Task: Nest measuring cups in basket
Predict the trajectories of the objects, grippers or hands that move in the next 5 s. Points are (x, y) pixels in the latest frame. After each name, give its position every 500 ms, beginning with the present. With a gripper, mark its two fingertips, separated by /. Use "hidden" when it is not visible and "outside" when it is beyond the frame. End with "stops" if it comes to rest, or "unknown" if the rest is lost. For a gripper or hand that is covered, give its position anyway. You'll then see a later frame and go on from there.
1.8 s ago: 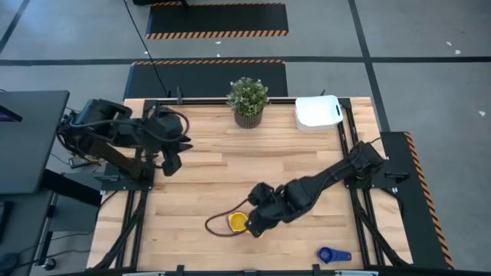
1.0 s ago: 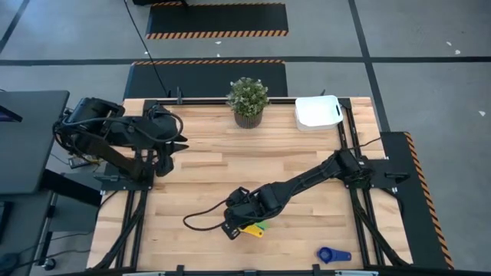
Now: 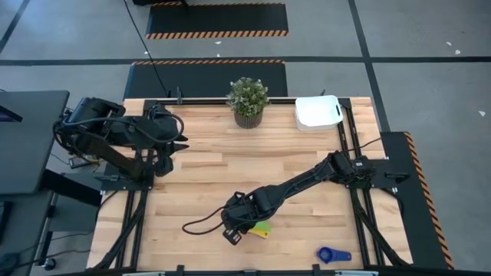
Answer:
robot's left gripper: (188, 140)/(189, 147) (188, 140)/(189, 147) (188, 140)/(189, 147) (189, 141)/(190, 147) (207, 154)/(209, 159) (266, 196)/(267, 203) (292, 211)/(293, 218) (301, 223)/(301, 229) (289, 232)/(289, 238) (257, 234)/(257, 240) (250, 226)/(251, 232)
robot's right gripper: (239, 230)/(239, 229) (237, 227)/(239, 224) (242, 209)/(242, 209) (267, 190)/(268, 190) (304, 177)/(304, 177) (322, 174)/(322, 174) (330, 175)/(330, 175) (336, 191)/(336, 190) (344, 221)/(344, 221) (335, 234)/(335, 234) (335, 237)/(335, 236)

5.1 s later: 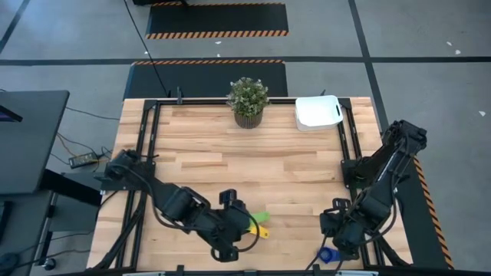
blue measuring cup: (333, 255) (333, 255) (333, 255) (333, 255) (333, 255) (332, 258) (328, 261) (314, 240) (297, 228) (280, 219) (263, 210)
robot's left gripper: (250, 224)/(250, 230) (245, 222)/(245, 228) (244, 221)/(244, 228) (243, 221)/(244, 227) (244, 220)/(244, 227) (244, 219)/(245, 226) (243, 219)/(243, 225) (239, 215)/(239, 222) (229, 200)/(230, 207) (194, 181)/(195, 188) (187, 176)/(188, 182)
robot's right gripper: (336, 237)/(336, 236) (331, 245)/(330, 238) (325, 247)/(323, 240) (326, 249)/(325, 243) (326, 249)/(325, 243) (324, 260)/(322, 255) (317, 255)/(316, 254) (304, 236)/(304, 235) (282, 211)/(282, 210) (258, 197)/(258, 197) (250, 206)/(250, 205)

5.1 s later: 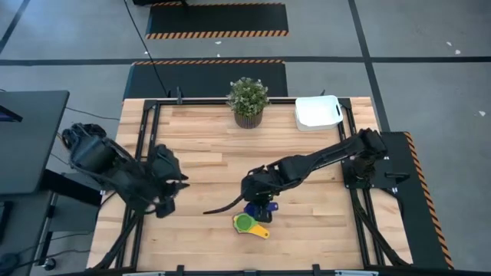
yellow measuring cup: (249, 225) (249, 225) (249, 225) (249, 225) (249, 225) (258, 228) stops
blue measuring cup: (260, 208) (267, 204) (270, 204) (272, 204) (274, 205) (275, 210) (274, 215) (268, 222) (264, 226) stops
pink measuring cup: (246, 224) (246, 224) (246, 224) (246, 224) (246, 224) (254, 228) stops
robot's left gripper: (188, 179)/(189, 186) (187, 195)/(190, 200) (210, 197)/(213, 201) (221, 201)/(223, 205) (229, 215)/(232, 219) (240, 223)/(241, 227) (232, 223)/(234, 227) (213, 229)/(215, 233) (210, 231)/(212, 235) stops
robot's right gripper: (251, 205)/(251, 204) (259, 198)/(258, 198) (263, 200)/(263, 200) (263, 201)/(263, 201) (264, 201)/(264, 200) (266, 206)/(266, 205) (264, 214)/(264, 213) (258, 222)/(258, 221) (254, 225)/(254, 225) (253, 226)/(252, 222) (255, 221)/(254, 217)

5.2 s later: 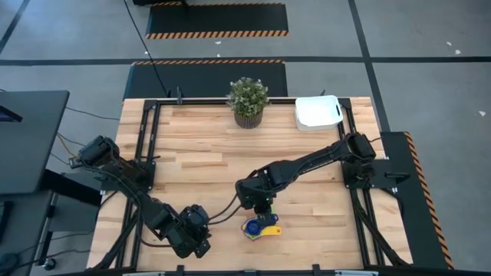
robot's left gripper: (209, 232)/(211, 236) (211, 232)/(213, 236) (211, 231)/(213, 235) (211, 231)/(213, 236) (210, 232)/(212, 236) (208, 229)/(210, 233) (200, 219)/(202, 224) (191, 206)/(193, 211) stops
robot's right gripper: (257, 214)/(256, 211) (264, 202)/(264, 202) (275, 216)/(275, 216) (278, 220)/(278, 220) (276, 217)/(276, 216) (273, 224)/(272, 218) (258, 229)/(257, 221) (255, 226)/(255, 214) (249, 235)/(248, 222) (258, 243)/(256, 230) (270, 252)/(266, 238)

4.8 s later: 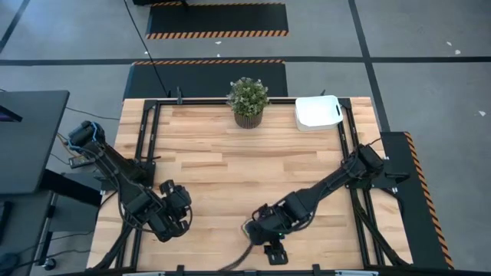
robot's left gripper: (189, 203)/(191, 208) (190, 205)/(191, 210) (195, 210)/(195, 216) (198, 215)/(199, 220) (201, 218)/(201, 223) stops
robot's right gripper: (265, 254)/(262, 240) (275, 245)/(271, 231) (272, 244)/(268, 231) (267, 245)/(262, 232) (259, 249)/(255, 236) (260, 249)/(256, 236) (255, 252)/(253, 239) (250, 242)/(249, 228) (256, 247)/(257, 232) (257, 248)/(258, 234) (256, 249)/(256, 227)

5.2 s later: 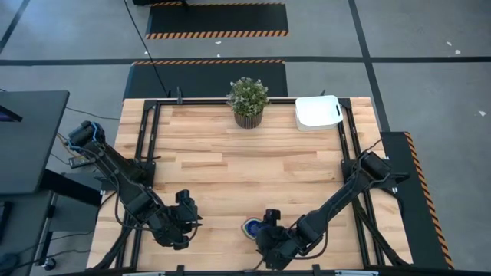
robot's right gripper: (256, 250)/(257, 226) (257, 256)/(256, 232) (258, 253)/(255, 229) (262, 253)/(257, 230) (267, 249)/(257, 228) (266, 249)/(256, 229) (264, 246)/(255, 230) (262, 244)/(256, 231) stops

